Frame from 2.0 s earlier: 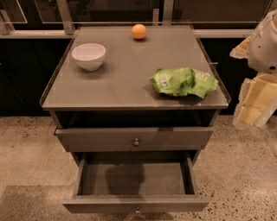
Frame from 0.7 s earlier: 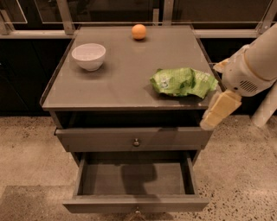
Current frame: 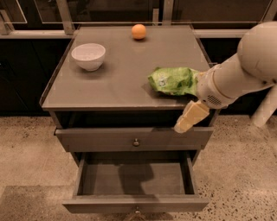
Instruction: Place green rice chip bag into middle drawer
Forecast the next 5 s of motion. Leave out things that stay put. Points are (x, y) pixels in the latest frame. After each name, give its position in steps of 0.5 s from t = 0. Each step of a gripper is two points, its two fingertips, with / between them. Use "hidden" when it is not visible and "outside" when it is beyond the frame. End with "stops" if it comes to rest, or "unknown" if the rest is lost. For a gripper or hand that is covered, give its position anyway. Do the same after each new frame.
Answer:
green rice chip bag: (181, 82) (176, 80) (172, 80) (169, 81) (166, 82) (166, 82) (166, 82) (168, 78) (170, 74) stops
robot gripper: (179, 130)/(193, 77) (170, 125)/(185, 74) (169, 117)/(180, 72) (170, 107)/(177, 70) (172, 97)/(174, 67) (172, 97)/(174, 67) (172, 98)/(174, 67) (169, 111)/(178, 70) (167, 125)/(182, 73) (156, 119)/(174, 67) (145, 113)/(167, 62)

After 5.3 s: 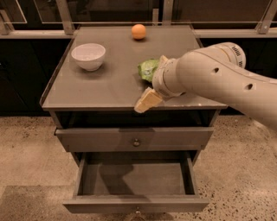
robot gripper: (138, 110)/(162, 58) (139, 109)/(163, 56) (138, 107)/(159, 55) (140, 108)/(159, 54) (141, 107)/(159, 54) (142, 106)/(159, 53) (147, 94)/(162, 42) (152, 84)/(165, 34) (150, 88)/(163, 42) (149, 92)/(160, 52) (148, 90)/(157, 60)

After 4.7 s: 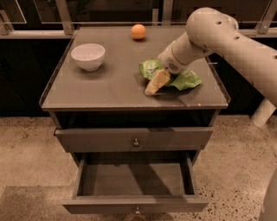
green rice chip bag: (170, 75) (168, 76) (168, 76) (168, 76) (171, 80) (178, 89) (190, 101) (187, 100) (184, 111) (191, 146) (190, 158)
robot gripper: (148, 93)/(158, 58) (148, 89)/(156, 61) (148, 87)/(155, 63) (148, 87)/(155, 63) (150, 90)/(157, 65) (156, 97)/(164, 70) (166, 108)/(175, 79) (163, 108)/(172, 78) (158, 118)/(168, 86) (165, 149)/(177, 118) (166, 159)/(178, 132)

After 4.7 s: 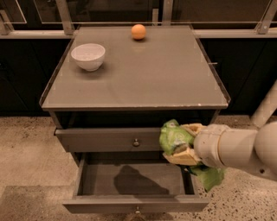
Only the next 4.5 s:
green rice chip bag: (191, 155) (189, 159) (191, 162) (186, 170) (180, 173) (173, 174) (169, 174) stops
robot gripper: (166, 157)/(178, 127) (166, 160)/(178, 134) (169, 161)/(182, 139) (168, 167)/(181, 148) (163, 170)/(176, 153) (157, 170)/(169, 155) (152, 171)/(164, 158) (150, 172)/(162, 159) stops

